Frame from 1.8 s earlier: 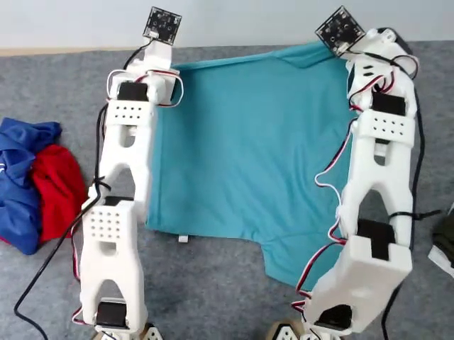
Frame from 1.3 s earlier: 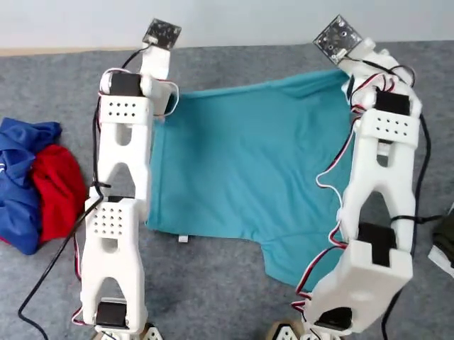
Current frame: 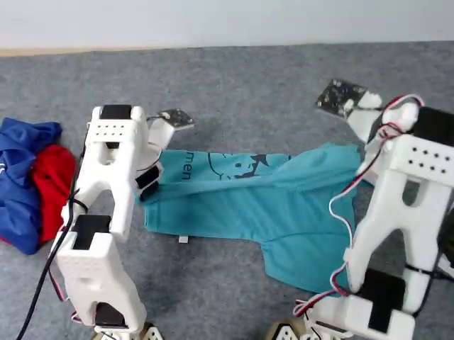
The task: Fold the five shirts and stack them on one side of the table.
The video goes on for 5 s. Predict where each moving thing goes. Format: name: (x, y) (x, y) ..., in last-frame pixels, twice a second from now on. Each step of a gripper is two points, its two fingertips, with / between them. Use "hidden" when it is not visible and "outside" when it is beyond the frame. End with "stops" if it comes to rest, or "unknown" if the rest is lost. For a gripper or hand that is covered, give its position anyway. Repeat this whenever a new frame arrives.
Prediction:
left gripper: (145, 198)/(140, 196) (150, 208)/(136, 202) (156, 218)/(132, 207) (153, 220)/(125, 207) (135, 207)/(114, 200) (117, 195)/(103, 193) (118, 192)/(106, 191) (131, 192)/(119, 191) (137, 198)/(125, 196) (138, 203)/(126, 200) (138, 203)/(126, 200)
right gripper: (365, 167)/(369, 164) (361, 203)/(371, 196) (358, 239)/(372, 227) (353, 263)/(370, 250) (346, 268)/(360, 258) (339, 272)/(351, 266) (340, 274)/(352, 269) (346, 273)/(357, 270) (346, 276)/(357, 273) (341, 281)/(353, 277) (337, 284)/(349, 280)

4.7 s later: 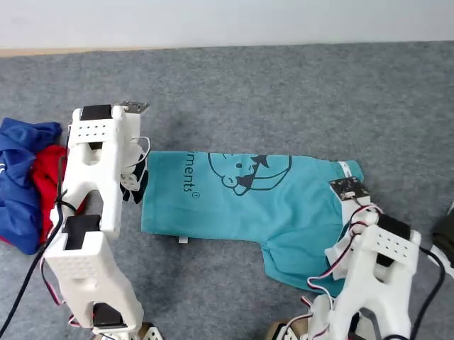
left gripper: (138, 203)/(126, 200) (138, 203)/(126, 200) (150, 195)/(138, 191) (215, 198)/(207, 191) (252, 236)/(248, 225) (270, 264)/(268, 252) (284, 289)/(282, 276) (304, 291)/(300, 270) (309, 294)/(304, 272) (306, 292)/(302, 273) (304, 285)/(302, 280)
right gripper: (340, 283)/(351, 279) (336, 285)/(347, 281) (352, 273)/(363, 270) (397, 263)/(409, 263) outside outside outside outside outside outside outside

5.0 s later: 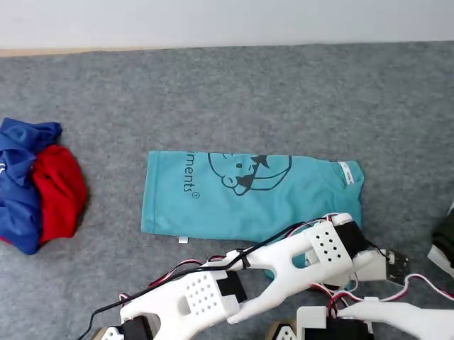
teal T-shirt: (263, 211) (262, 209) (256, 200) (253, 197) stops
left gripper: (304, 285)/(302, 280) (306, 276)/(305, 271) (294, 236)/(292, 231) (285, 213)/(280, 207) (278, 201)/(266, 190) (271, 187)/(256, 174) (266, 174)/(252, 161) (268, 175)/(254, 162) (270, 175)/(256, 162) (272, 182)/(259, 170) (275, 216)/(267, 206)

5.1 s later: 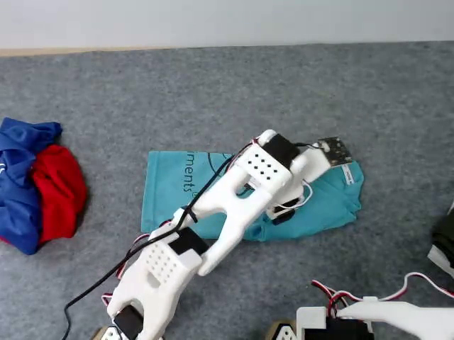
left gripper: (275, 223)/(268, 213) (264, 217)/(257, 207) (270, 188)/(261, 180) (203, 146)/(192, 142) (77, 142)/(68, 146) (31, 177)/(27, 187) (11, 206)/(8, 215) (1, 229)/(0, 237) outside outside outside
right gripper: outside outside outside outside (325, 199)/(338, 196) (244, 189)/(257, 183) (187, 184)/(204, 177) (151, 189)/(172, 180) (144, 200)/(165, 188) (149, 202)/(160, 195) (153, 193)/(158, 190)

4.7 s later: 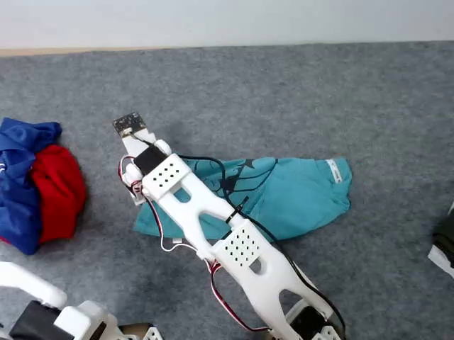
teal T-shirt: (243, 198) (244, 196) (248, 193) (266, 192) (289, 195) (297, 193) (297, 196) (295, 197) stops
left gripper: outside outside outside outside (4, 227)/(1, 235) (7, 226)/(2, 234) (9, 226)/(3, 235) (9, 227)/(4, 235) (14, 226)/(9, 235) (23, 226)/(16, 235) (24, 227)/(18, 237)
right gripper: (152, 200)/(157, 198) (154, 188)/(159, 186) (169, 171)/(174, 169) (224, 159)/(229, 157) (290, 166)/(295, 164) (322, 171)/(327, 168) (323, 171)/(330, 167) (309, 170)/(323, 163) (307, 185)/(323, 178) (306, 206)/(320, 203) (291, 207)/(303, 204)

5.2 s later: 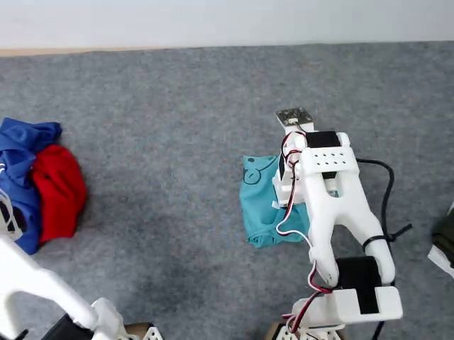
right gripper: (287, 208)/(299, 205) (294, 212)/(306, 210) (326, 213)/(337, 213) (357, 225)/(368, 227) (337, 206)/(348, 206) (302, 189)/(314, 186) (288, 182)/(299, 178) (282, 186)/(293, 183) (295, 188)/(306, 185) (299, 193)/(310, 190) (302, 198)/(314, 195)

